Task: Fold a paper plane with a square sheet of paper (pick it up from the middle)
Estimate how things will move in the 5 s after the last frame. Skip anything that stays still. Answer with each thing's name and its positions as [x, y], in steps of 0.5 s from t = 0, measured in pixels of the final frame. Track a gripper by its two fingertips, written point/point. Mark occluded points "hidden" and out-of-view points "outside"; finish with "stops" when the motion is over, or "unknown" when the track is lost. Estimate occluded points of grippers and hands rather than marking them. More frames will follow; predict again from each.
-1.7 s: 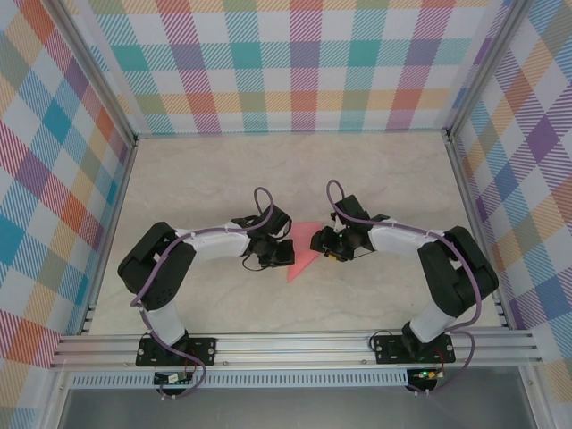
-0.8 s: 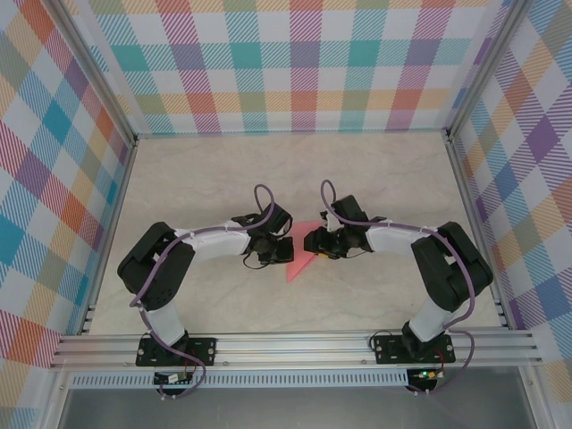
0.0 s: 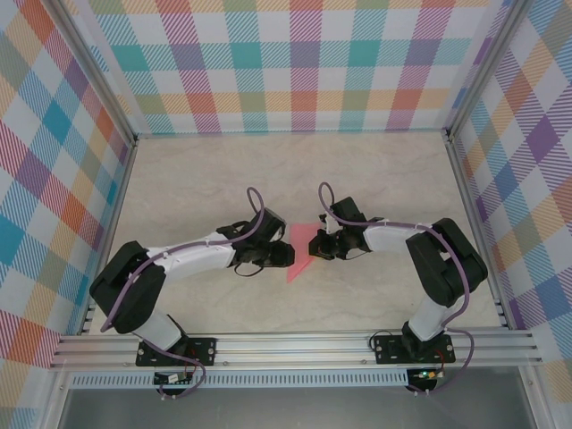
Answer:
robot's left gripper: [281, 259]/[291, 259] [285, 268]/[300, 272] [292, 268]/[306, 274] [288, 267]/[300, 273] [285, 270]/[295, 275] [287, 266]/[298, 271] [286, 269]/[296, 273] [287, 268]/[296, 272] [289, 267]/[295, 270] [289, 267]/[293, 268] [290, 269]/[290, 269]

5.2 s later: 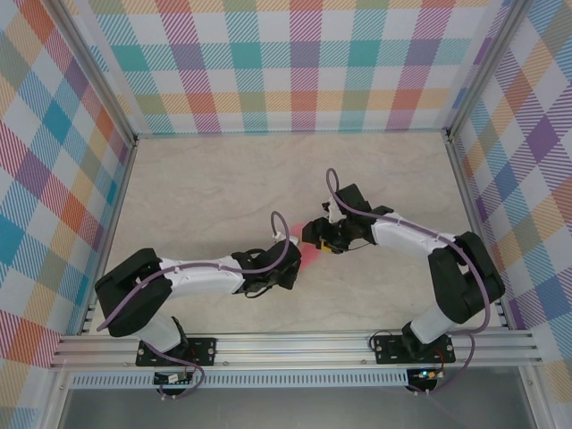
robot's right gripper: [302, 241]/[316, 247] [303, 243]/[310, 246] [294, 252]/[299, 254] [291, 250]/[294, 252] stops

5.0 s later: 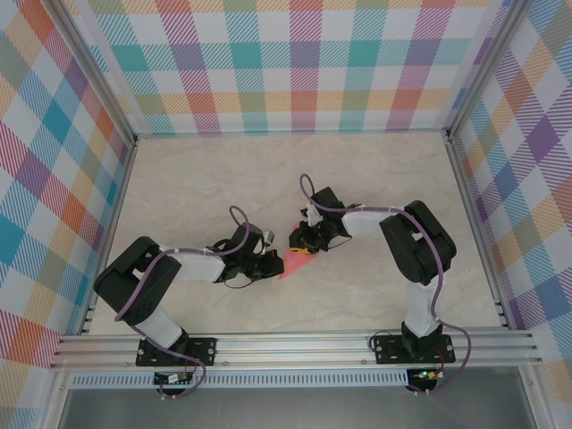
robot's left gripper: [283, 269]/[283, 269] [283, 269]/[283, 269] [281, 268]/[282, 268] [277, 272]/[279, 272] [278, 273]/[278, 273] [267, 267]/[271, 266] [286, 260]/[288, 259] [288, 265]/[290, 264] [286, 270]/[287, 270] [277, 276]/[279, 276] [275, 269]/[277, 268]

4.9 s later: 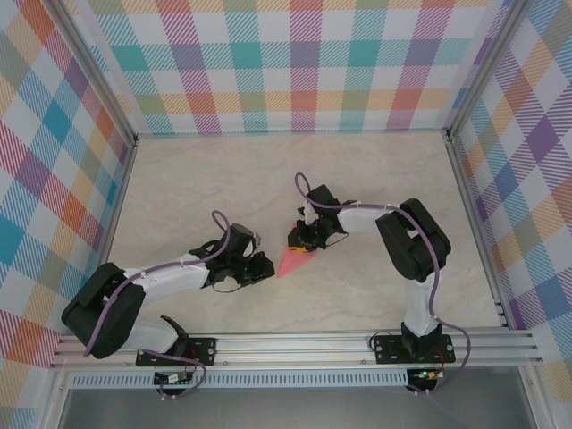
robot's left gripper: [271, 274]/[273, 273] [286, 264]/[288, 263] [286, 264]/[286, 264] [284, 263]/[284, 263] [284, 263]/[284, 263] [284, 263]/[284, 263] [284, 263]/[284, 263] [284, 263]/[284, 263] [284, 263]/[284, 263] [284, 263]/[284, 263] [281, 270]/[281, 270]
robot's right gripper: [289, 249]/[293, 250] [289, 248]/[292, 250] [288, 248]/[292, 249] [299, 236]/[304, 238] [289, 247]/[293, 249] [292, 249]/[296, 250] [304, 234]/[309, 237] [317, 222]/[322, 225] [302, 232]/[306, 234] [291, 251]/[295, 252] [292, 253]/[295, 254]

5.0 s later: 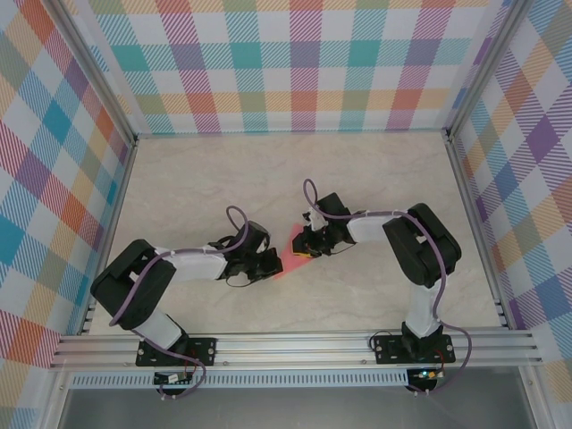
robot's left gripper: [281, 270]/[281, 270] [265, 266]/[267, 265] [285, 266]/[287, 266] [284, 271]/[285, 270] [279, 275]/[280, 275] [270, 276]/[272, 275] [285, 265]/[286, 264] stops
robot's right gripper: [292, 253]/[295, 254] [293, 255]/[296, 256] [294, 254]/[297, 256] [294, 254]/[297, 256] [294, 254]/[298, 256] [294, 254]/[298, 256] [294, 254]/[298, 255] [297, 250]/[302, 252] [292, 240]/[297, 242] [293, 247]/[298, 249] [306, 233]/[311, 236]

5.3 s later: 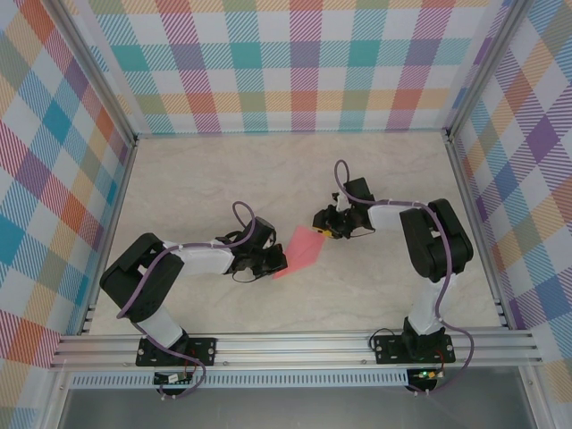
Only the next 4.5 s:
robot's left gripper: [285, 266]/[285, 266] [285, 268]/[285, 268] [286, 274]/[292, 271] [268, 256]/[283, 251] [278, 259]/[290, 256] [279, 260]/[290, 257] [277, 261]/[289, 259] [277, 263]/[287, 260] stops
robot's right gripper: [313, 226]/[319, 230] [324, 211]/[339, 218] [338, 230]/[362, 242] [331, 248]/[347, 260] [320, 257]/[333, 268] [310, 256]/[322, 266] [306, 256]/[317, 266] stops

